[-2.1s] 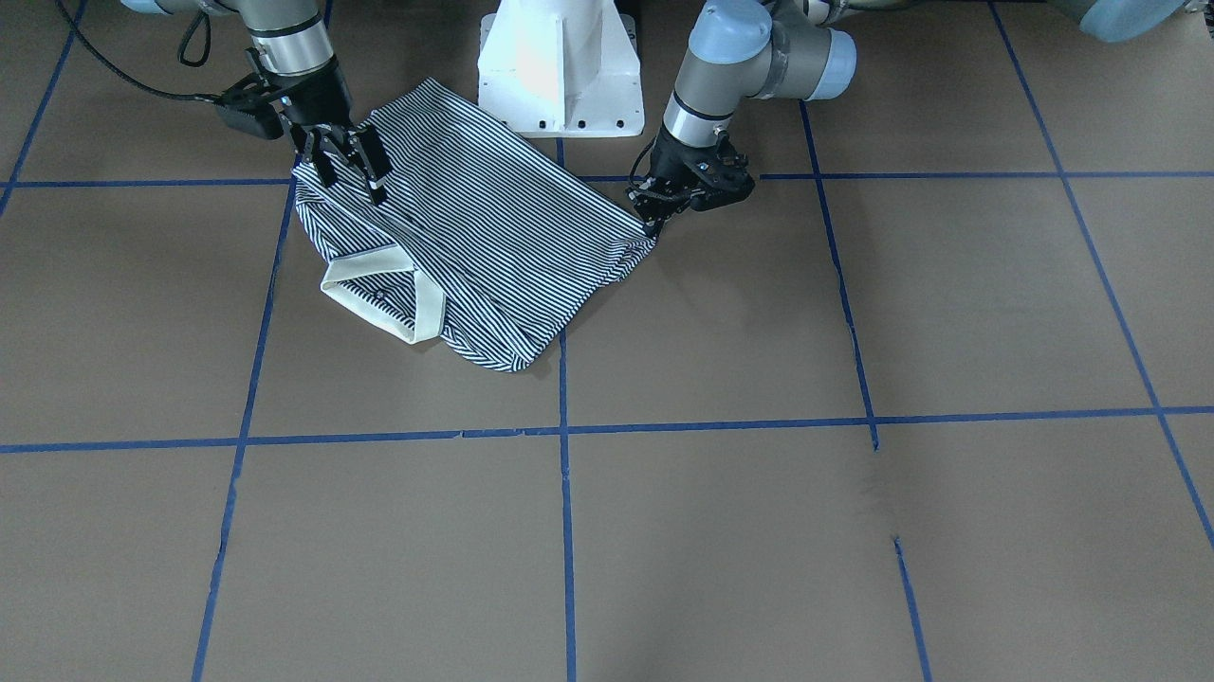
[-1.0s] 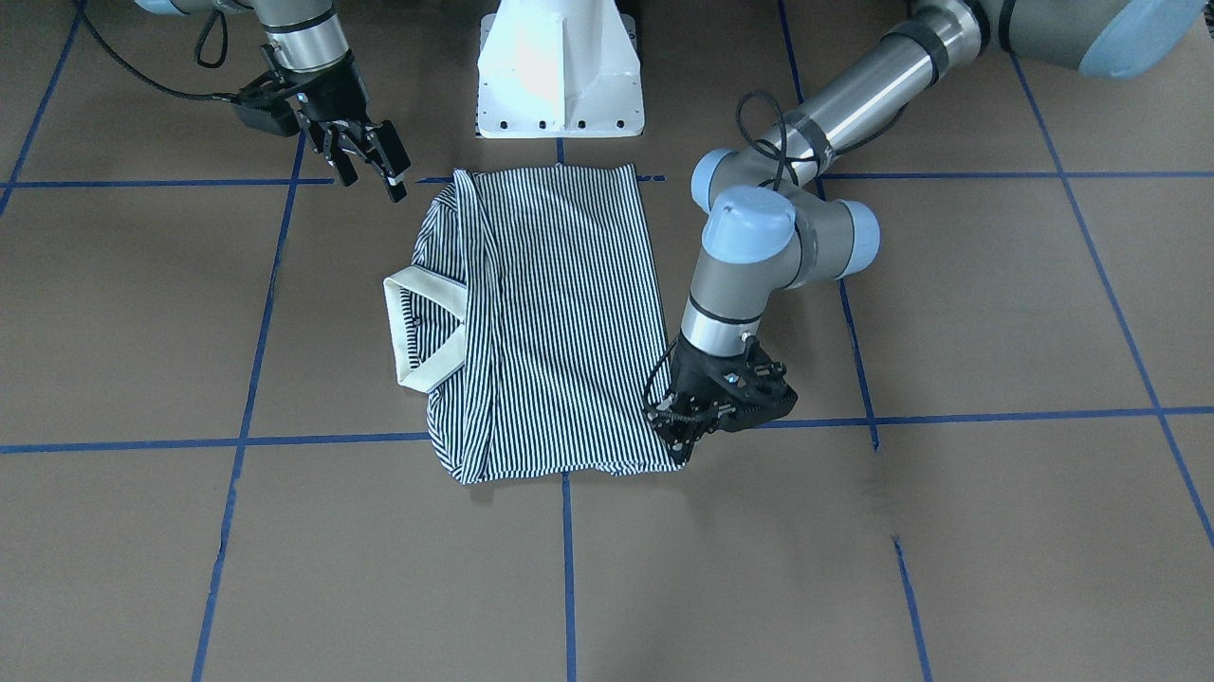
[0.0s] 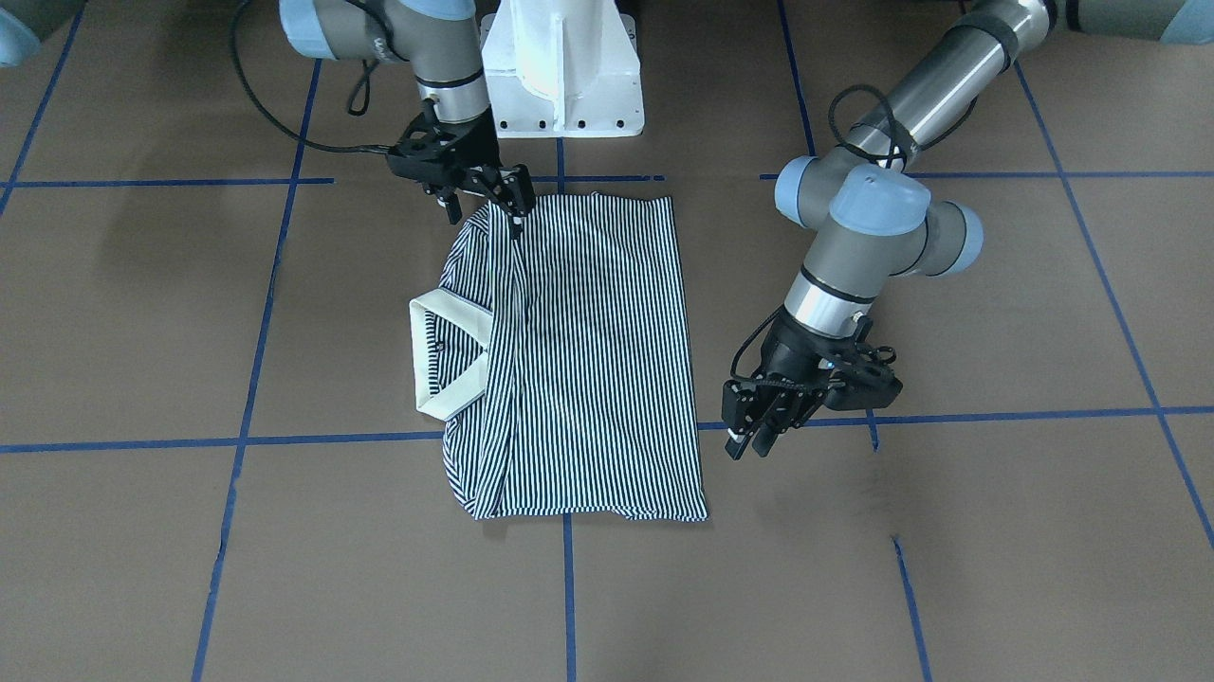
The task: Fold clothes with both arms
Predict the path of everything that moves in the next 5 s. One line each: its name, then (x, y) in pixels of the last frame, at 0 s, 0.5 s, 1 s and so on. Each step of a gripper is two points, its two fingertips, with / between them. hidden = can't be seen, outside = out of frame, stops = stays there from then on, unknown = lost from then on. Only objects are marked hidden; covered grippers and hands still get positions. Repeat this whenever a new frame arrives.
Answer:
robot's left gripper: (755, 460)/(730, 462) (768, 428)/(743, 429) (770, 427)/(745, 428) (772, 427)/(747, 428) (773, 426)/(748, 428) (772, 426)/(746, 427) (771, 424)/(746, 425) (775, 423)/(748, 424) (780, 420)/(753, 420) stops
robot's right gripper: (513, 234)/(458, 221) (531, 223)/(468, 222) (528, 225)/(467, 228) (523, 228)/(464, 232) (494, 228)/(433, 232) (431, 224)/(367, 229) (470, 240)/(405, 247) (524, 258)/(461, 266) (527, 266)/(464, 273) (512, 277)/(450, 283) (462, 286)/(397, 294)

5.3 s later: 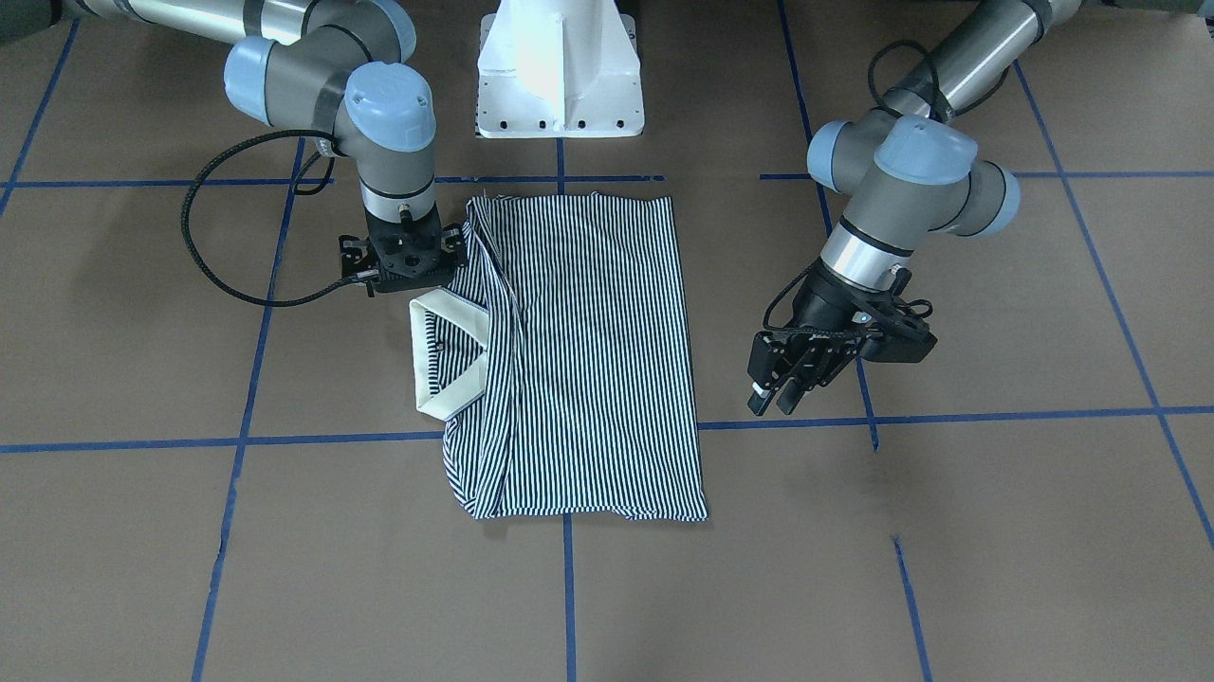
striped shirt with white collar: (567, 360) (567, 360) (567, 360) (567, 360) (567, 360) (567, 360) (567, 360) (567, 360) (567, 360) (553, 359) (531, 359)
robot's right gripper: (443, 282)/(377, 292) (502, 287)/(436, 296) (527, 295)/(462, 302) (520, 299)/(456, 306) (507, 304)/(444, 311) (456, 308)/(391, 316) (463, 303)/(396, 313) (533, 337)/(467, 345) (537, 344)/(473, 351) (509, 350)/(443, 358) (449, 348)/(382, 358)

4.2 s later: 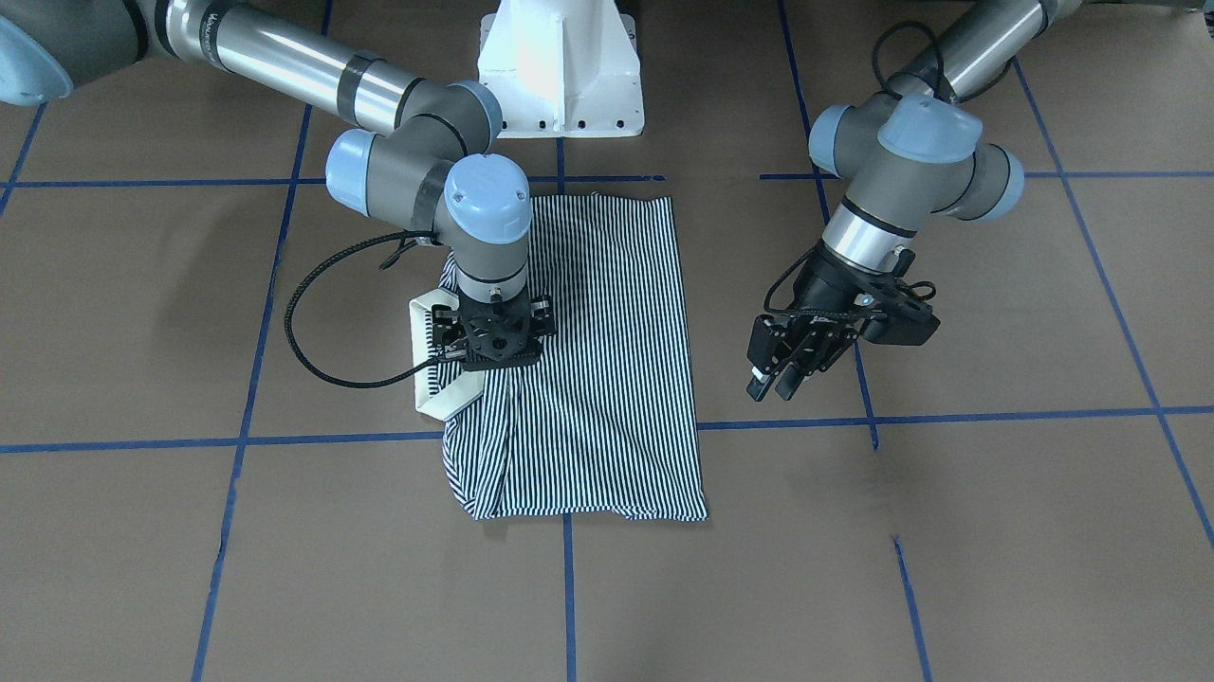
striped shirt with white collar: (567, 360) (545, 359) (522, 358) (510, 358) stops
robot's left gripper: (779, 400)/(752, 400) (779, 399)/(751, 399) (777, 396)/(749, 396) (775, 390)/(747, 389) (776, 380)/(748, 379) (775, 367)/(747, 366) (770, 358)/(742, 355) (773, 348)/(746, 345) (775, 341)/(747, 337) (777, 332)/(750, 327) (775, 329)/(748, 324)
robot's right gripper: (528, 346)/(463, 353) (492, 350)/(426, 358) (429, 346)/(361, 358) (385, 339)/(314, 351) (385, 338)/(312, 352) (442, 385)/(369, 395) (452, 421)/(379, 430) (448, 426)/(376, 434) (440, 428)/(369, 436) (404, 437)/(331, 448) (384, 416)/(309, 430)

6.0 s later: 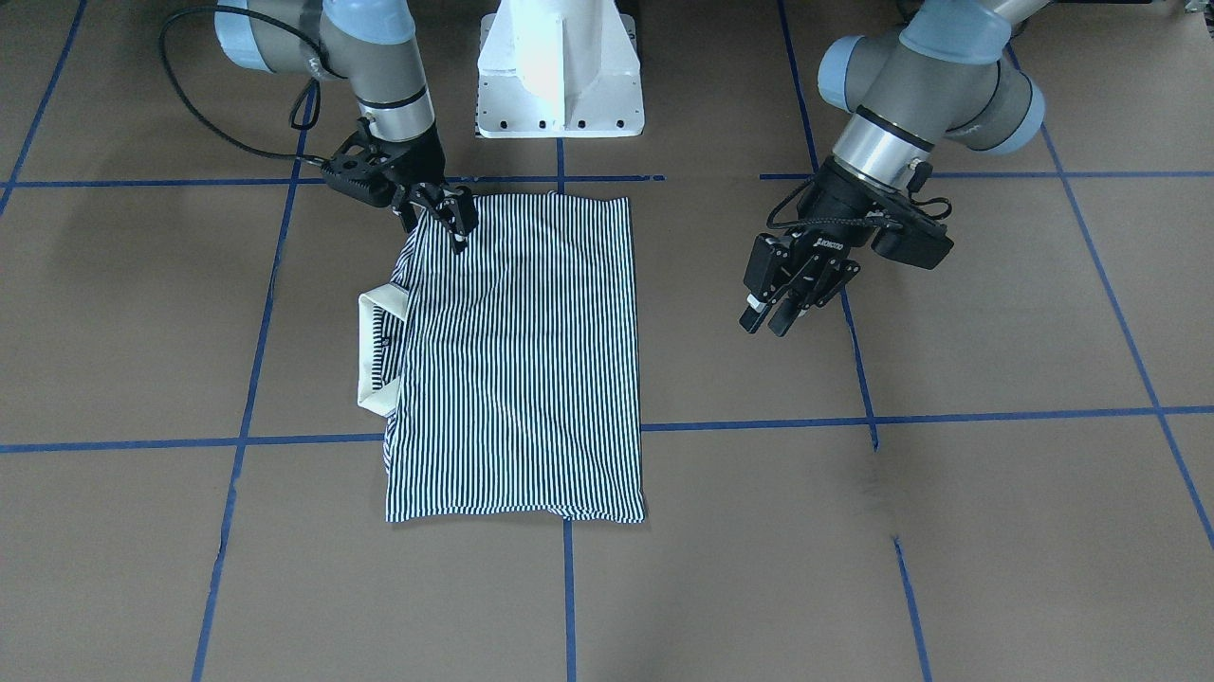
robot's left gripper: (772, 335)/(745, 332) (776, 342)/(749, 340) (775, 342)/(748, 339) (774, 341)/(747, 339) (760, 332)/(734, 331) (678, 268)/(654, 269) (649, 227)/(624, 230) (641, 210)/(616, 214) (637, 206)/(613, 209) (633, 208)/(617, 211) (624, 209)/(624, 209)
robot's right gripper: (460, 251)/(413, 231) (457, 233)/(421, 214) (448, 232)/(419, 215) (434, 225)/(431, 223) (439, 220)/(436, 219) stops

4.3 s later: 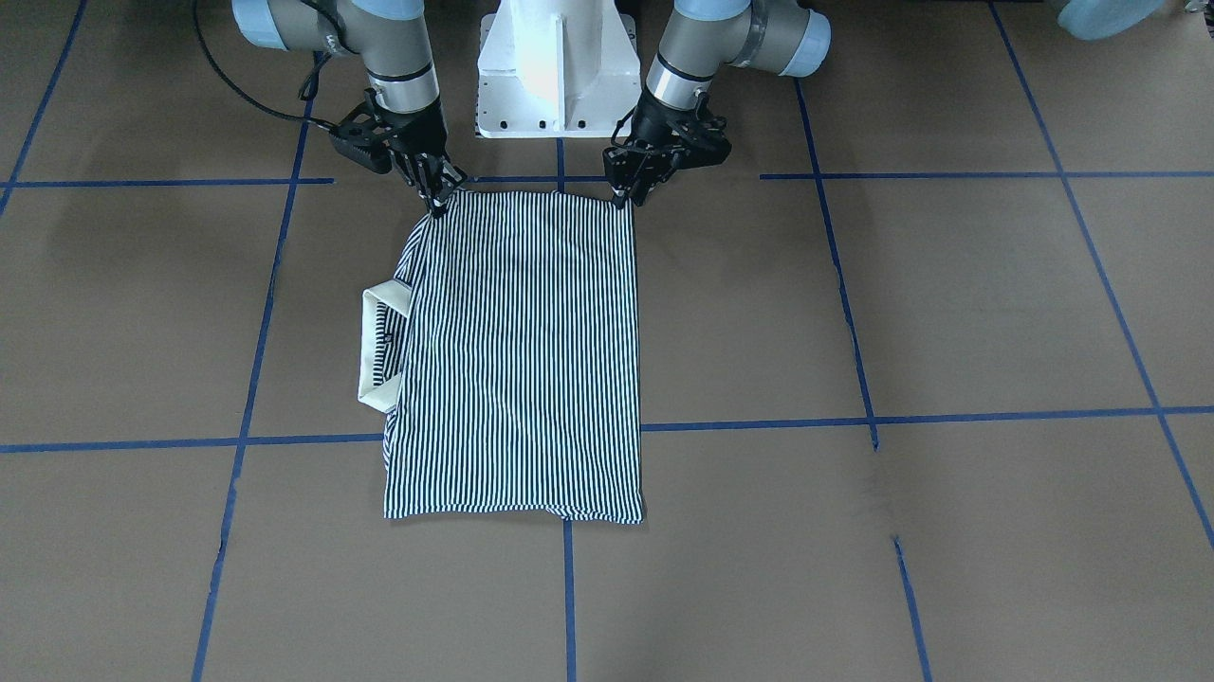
striped shirt with white collar: (510, 358) (510, 358) (514, 349) (524, 320) (535, 292) (539, 310) (542, 339) (544, 360) stops
robot's left gripper: (635, 207)/(615, 210) (626, 210)/(623, 210) (625, 200)/(625, 200) (634, 152)/(634, 152) (627, 104)/(627, 104) (640, 156)/(639, 156) (657, 244)/(656, 244) (678, 370)/(677, 371) (719, 465)/(694, 471) (645, 383)/(643, 384) (605, 324)/(604, 324)
robot's right gripper: (440, 215)/(439, 214) (441, 215)/(439, 214) (445, 212)/(443, 211) (452, 190)/(450, 190) (438, 164)/(436, 163) (442, 214)/(441, 213) (443, 305)/(441, 304) (459, 400)/(452, 395) (450, 495)/(421, 473) (437, 473)/(403, 450) (432, 460)/(396, 437)

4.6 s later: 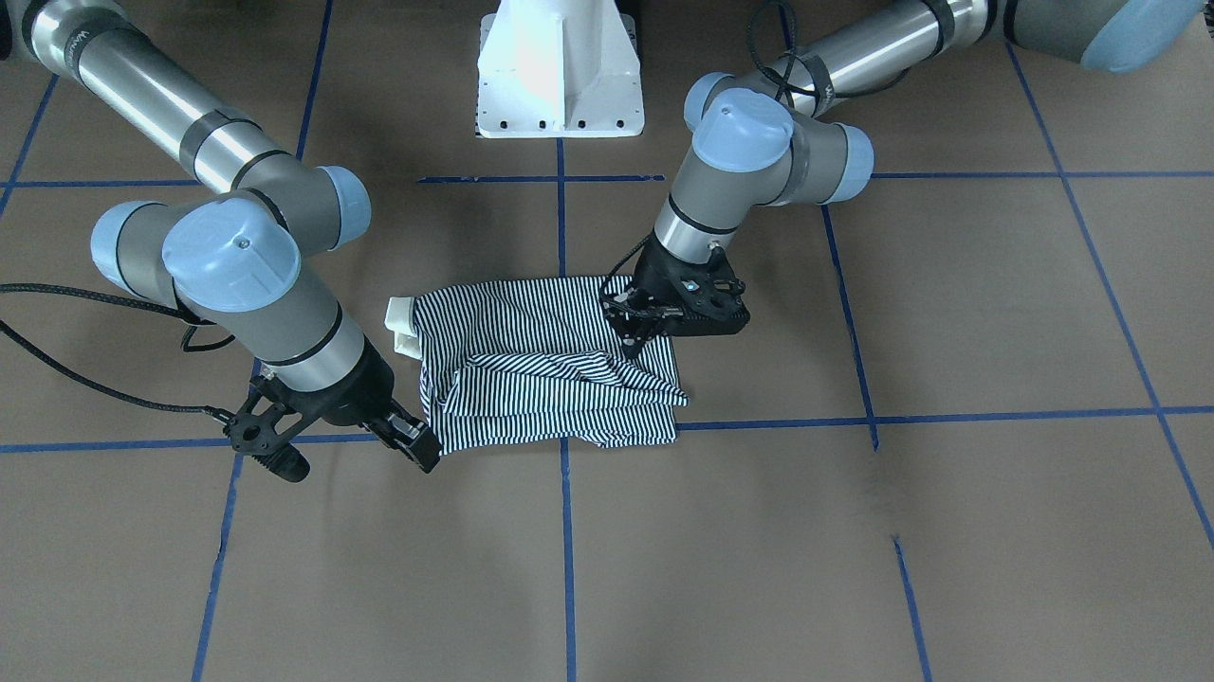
robot's left gripper: (629, 360)/(629, 360) (605, 325)/(605, 325) (607, 345)/(607, 345) (597, 401)/(597, 401) (640, 509)/(639, 509) (706, 484)/(706, 484) (744, 460)/(744, 460) (750, 455)/(750, 455) (753, 446)/(752, 446) stops
robot's right gripper: (433, 466)/(399, 443) (432, 458)/(396, 435) (427, 451)/(391, 428) (413, 443)/(378, 421) (397, 419)/(363, 398) (490, 335)/(457, 321) (527, 295)/(526, 295) (540, 339)/(540, 339) (533, 380)/(533, 380) (514, 447)/(514, 447) (468, 517)/(468, 517)

